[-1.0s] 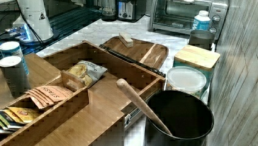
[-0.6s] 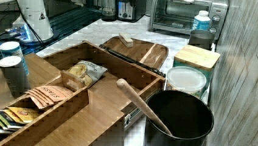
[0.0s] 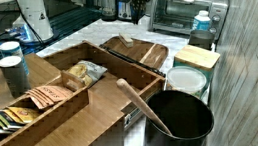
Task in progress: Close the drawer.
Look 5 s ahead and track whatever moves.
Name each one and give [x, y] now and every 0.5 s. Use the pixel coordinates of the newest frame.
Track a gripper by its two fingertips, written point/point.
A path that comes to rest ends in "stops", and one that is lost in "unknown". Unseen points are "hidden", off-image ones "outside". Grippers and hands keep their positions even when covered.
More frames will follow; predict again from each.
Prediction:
wooden drawer with black handle: [103, 77] [103, 77] [103, 77] [103, 77] [103, 77] [101, 78] [99, 79] [86, 88] [73, 97] [60, 106] [58, 107]
black robot gripper: [134, 23]/[137, 24] [139, 36]/[142, 38] [144, 50]/[146, 51] [141, 56]/[144, 58] [138, 62]/[141, 64] [135, 65]/[138, 67] [132, 66]/[135, 68] [120, 73]/[123, 75] [108, 80]/[112, 82] [96, 87]/[100, 89] [94, 89]/[97, 91]

